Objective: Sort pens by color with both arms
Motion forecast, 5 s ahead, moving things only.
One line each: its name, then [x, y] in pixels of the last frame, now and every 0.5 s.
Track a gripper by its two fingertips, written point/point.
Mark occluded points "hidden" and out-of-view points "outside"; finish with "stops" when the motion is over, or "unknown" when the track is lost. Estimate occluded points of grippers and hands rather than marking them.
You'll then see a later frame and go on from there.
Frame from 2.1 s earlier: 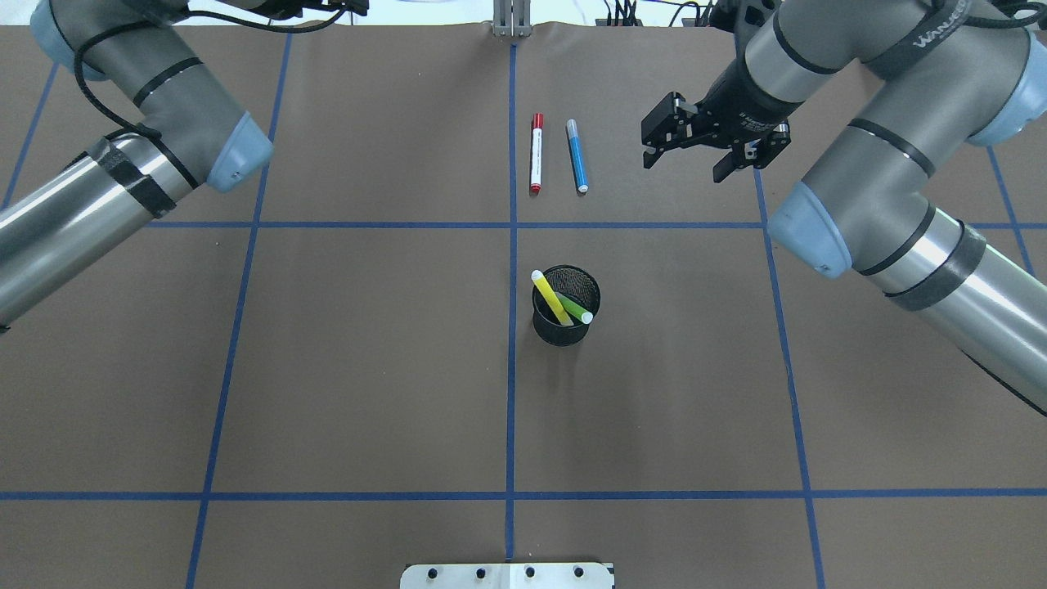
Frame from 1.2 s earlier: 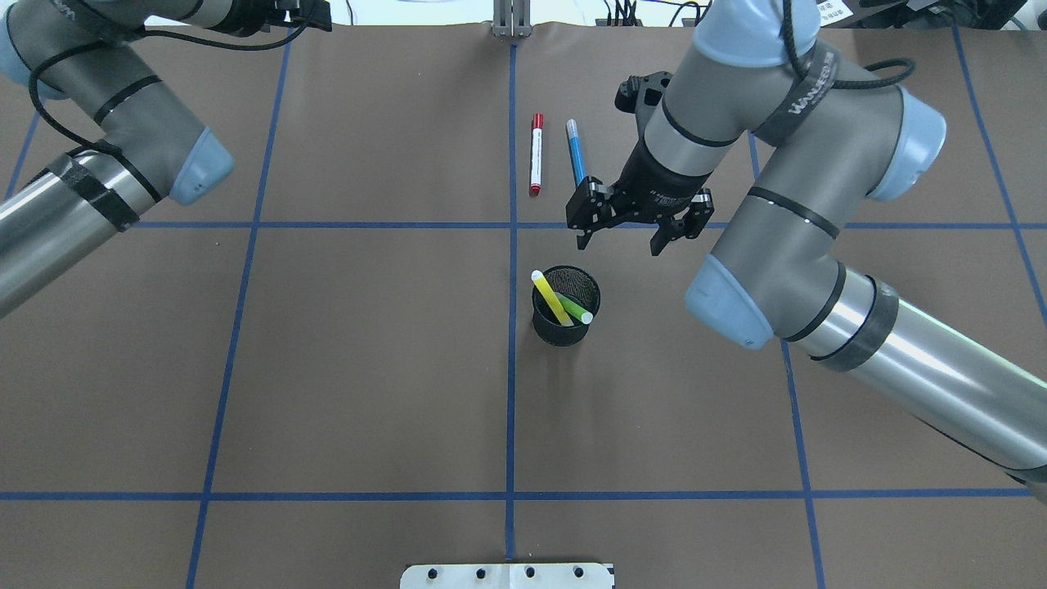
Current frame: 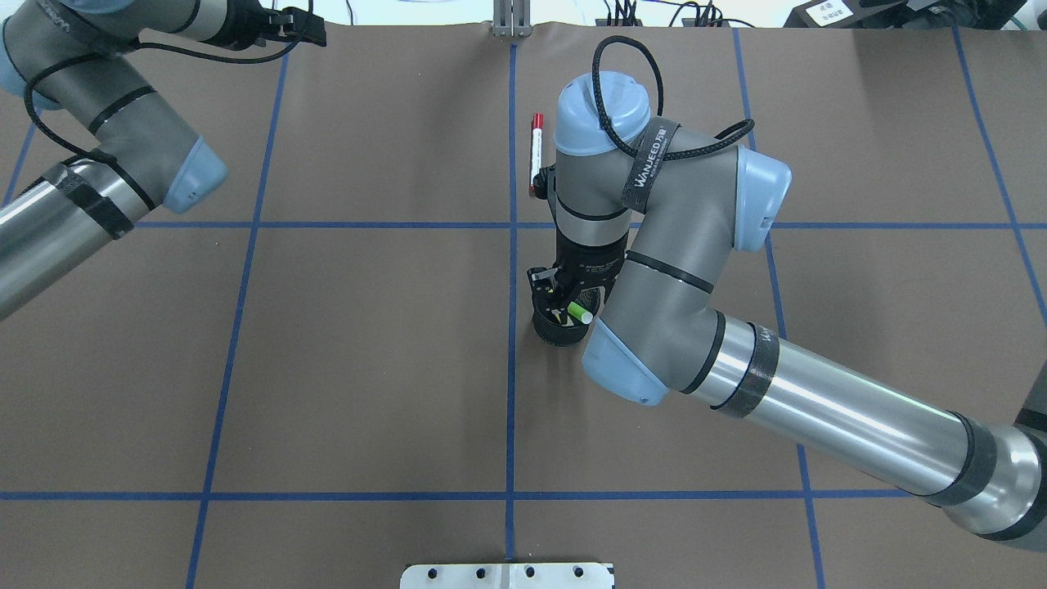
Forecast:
green marker: [571, 306] [571, 306] [571, 306] [571, 306] [574, 307] [586, 294] [591, 266] [559, 187] [535, 129] hidden hidden
robot's right gripper: [563, 317]/[607, 308] [579, 316]/[604, 311] [578, 318]/[602, 313] [577, 323]/[594, 319] [575, 325]/[588, 322] [585, 318]/[599, 315] [591, 286]/[605, 283] [564, 198]/[578, 197] [525, 124]/[538, 123] [502, 113]/[514, 113] [496, 139]/[507, 138]

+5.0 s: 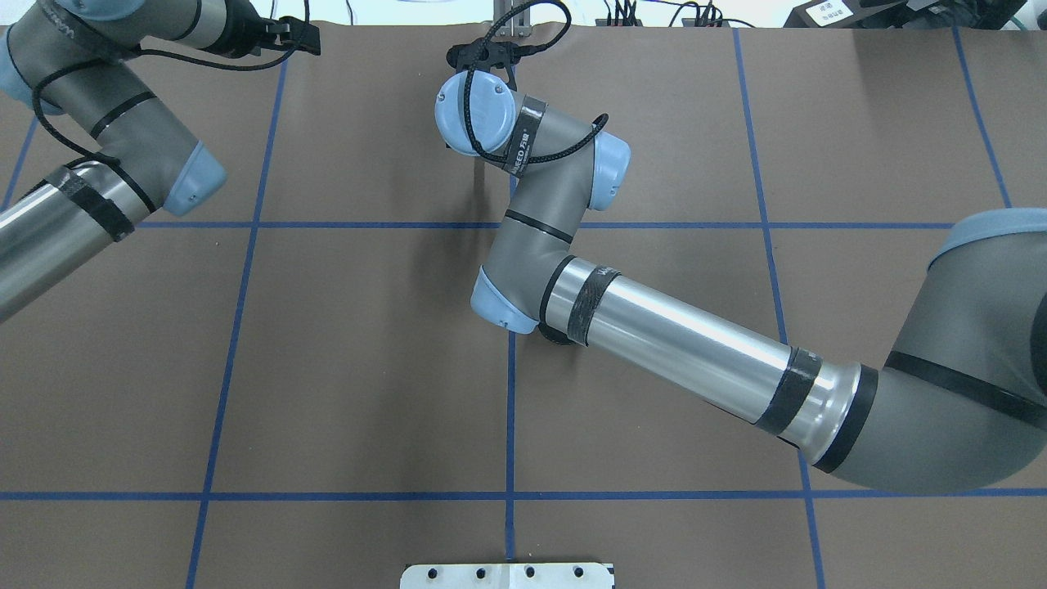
robot's left gripper: [261, 48]/[317, 48] [260, 47]/[316, 48] [261, 46]/[317, 46] [292, 44]/[347, 44] [362, 88]/[413, 86] [439, 133]/[499, 119] [490, 188]/[562, 165] [518, 217]/[587, 197] [512, 242]/[578, 224] [506, 251]/[571, 236] [504, 256]/[568, 242]
robot's right gripper: [496, 139]/[507, 138] [498, 142]/[509, 141] [475, 132]/[512, 130] [477, 69]/[539, 72] [546, 8]/[613, 22] outside/[690, 16] [638, 6]/[704, 22] [641, 10]/[707, 26] [672, 21]/[736, 34] [726, 21]/[789, 34] [749, 34]/[817, 43]

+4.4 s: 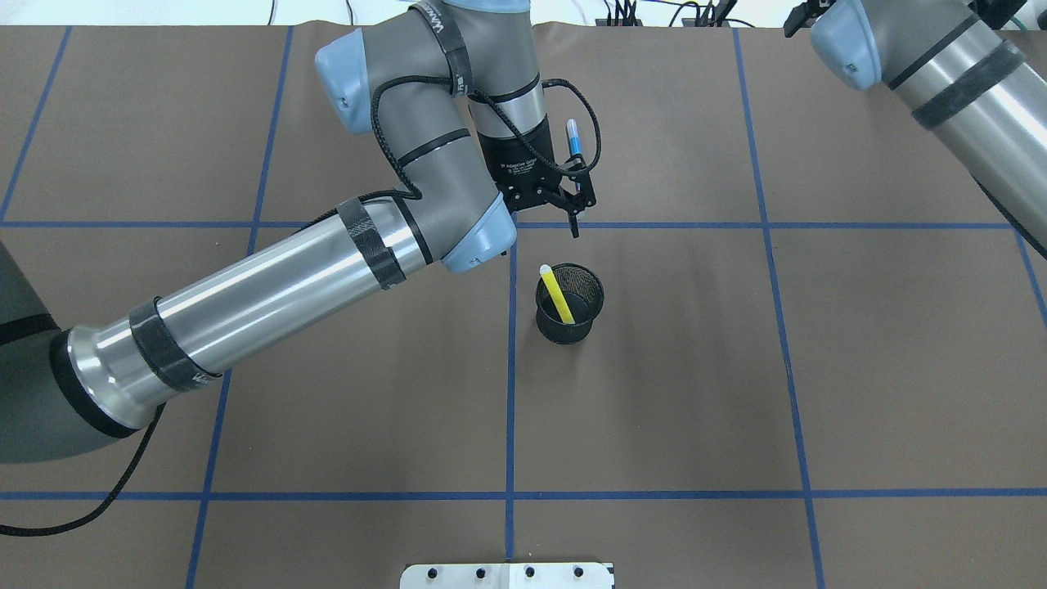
robot's left gripper: [507, 249]/[572, 233] [504, 255]/[568, 242] [511, 261]/[565, 250] [523, 266]/[561, 258] [523, 266]/[559, 259] [528, 265]/[560, 259] [531, 263]/[561, 257] [536, 267]/[559, 262] stops
robot's right gripper: [720, 19]/[783, 32] [747, 32]/[814, 42] [754, 39]/[823, 47] stops

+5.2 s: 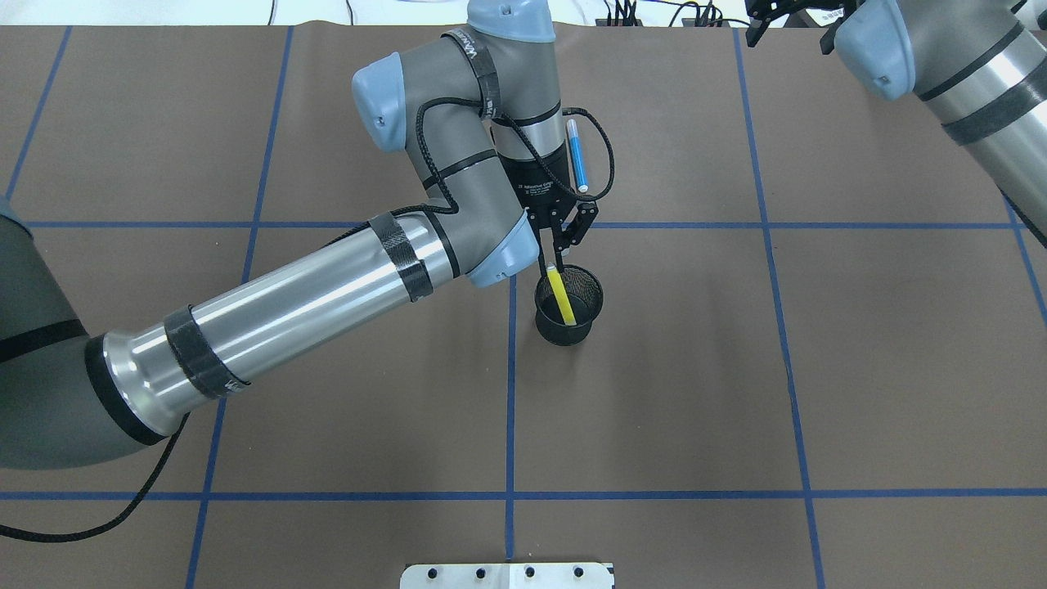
yellow marker: [561, 296] [574, 295] [573, 251] [555, 173] [510, 72] [470, 2] hidden hidden hidden hidden hidden
robot's left gripper: [545, 270]/[558, 268] [558, 265]/[571, 263] [566, 237]/[581, 234] [525, 139]/[540, 135] [487, 42]/[501, 39] outside [436, 16]/[449, 14] [423, 52]/[434, 50] [428, 88]/[439, 86] [433, 96]/[445, 93] [422, 101]/[465, 93]

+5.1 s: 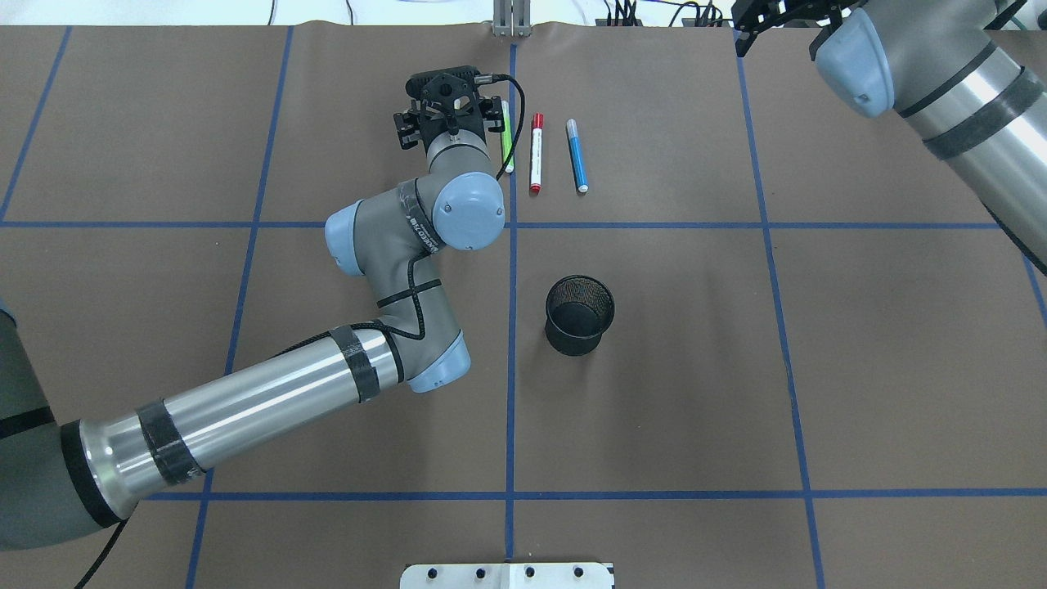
robot's left gripper: [420, 101]/[470, 93] [427, 57]/[489, 54] [325, 24]/[389, 22] [172, 69]/[237, 83] outside/[60, 89] outside outside outside outside outside outside
robot's right gripper: [741, 53]/[809, 56] [747, 51]/[814, 53] [756, 51]/[824, 51] [777, 92]/[840, 90] [867, 98]/[929, 103] [971, 114]/[1032, 122] [1041, 143]/outside outside outside outside outside

